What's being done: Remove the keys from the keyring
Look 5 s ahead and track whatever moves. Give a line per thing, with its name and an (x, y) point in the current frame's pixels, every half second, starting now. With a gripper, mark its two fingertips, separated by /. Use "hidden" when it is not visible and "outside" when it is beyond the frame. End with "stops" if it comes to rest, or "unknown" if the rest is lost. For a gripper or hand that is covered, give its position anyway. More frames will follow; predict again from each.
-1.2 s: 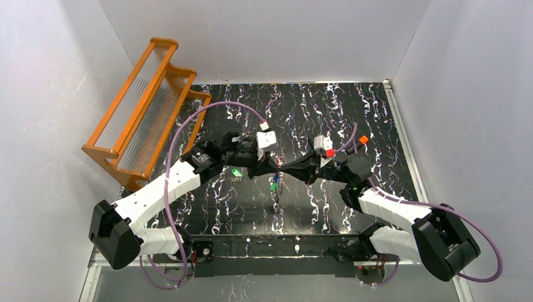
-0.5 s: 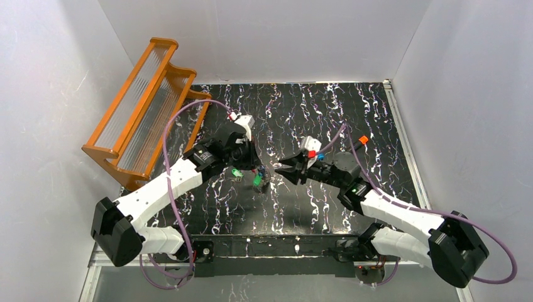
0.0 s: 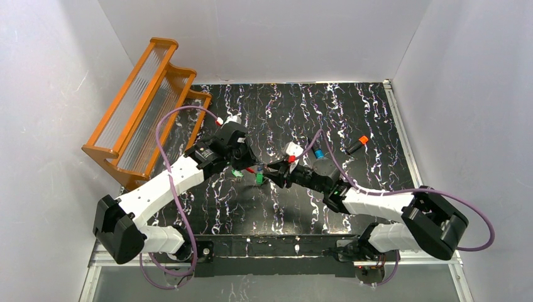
large metal keyring with red grip: (257, 169) (261, 166) (259, 168) (261, 169) (264, 171) (254, 170) (246, 156) (256, 151) (254, 129) stops
key with green tag: (259, 179) (265, 176) (265, 177) (270, 178) (278, 180) (267, 177) (251, 163) (254, 155) (259, 138) (258, 126) (257, 125)
key with blue tag: (261, 169) (264, 167) (266, 167) (271, 169) hidden hidden (263, 183) (254, 179) stops
robot's left gripper: (259, 161)/(259, 161) (264, 158)/(264, 158) (265, 159)/(265, 159) (268, 159)/(268, 159) (270, 160)/(270, 160) (254, 156)/(254, 156) (252, 141)/(252, 141) (252, 132)/(252, 132) (253, 115)/(253, 115) (239, 126)/(256, 121) (200, 114)/(224, 109)
robot's right gripper: (263, 172)/(268, 165) (261, 168)/(266, 161) (264, 162)/(266, 159) (271, 162)/(271, 162) (277, 164)/(277, 164) (288, 169)/(288, 169) (267, 179)/(267, 179) (258, 176)/(265, 167) (290, 155)/(313, 147) (316, 151)/(341, 147) (342, 148)/(370, 147)

